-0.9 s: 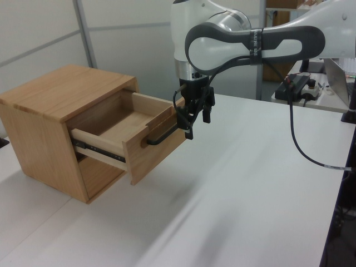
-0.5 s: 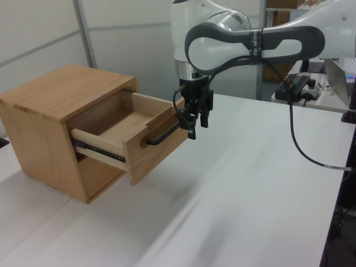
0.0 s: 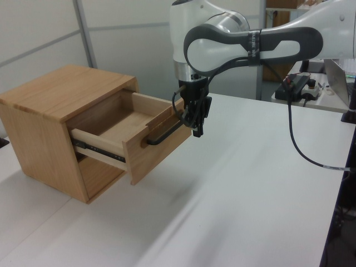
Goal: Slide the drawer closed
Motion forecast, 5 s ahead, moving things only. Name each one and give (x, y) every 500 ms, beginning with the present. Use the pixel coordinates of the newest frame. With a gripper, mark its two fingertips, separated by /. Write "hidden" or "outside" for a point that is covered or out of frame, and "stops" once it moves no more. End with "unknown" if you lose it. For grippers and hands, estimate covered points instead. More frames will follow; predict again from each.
wooden drawer with black handle: (133, 135) (133, 135) (126, 132) (115, 128) (106, 125) (102, 122) (100, 120) stops
gripper: (200, 133)/(196, 136) (187, 146)/(187, 146) (168, 149)/(168, 149) (145, 145)/(145, 145) (125, 138)/(124, 138) (112, 130)/(112, 130) (114, 130)/(114, 131) (142, 133)/(141, 133) (177, 139)/(177, 139) (196, 133)/(188, 142) (204, 124)/(190, 140)

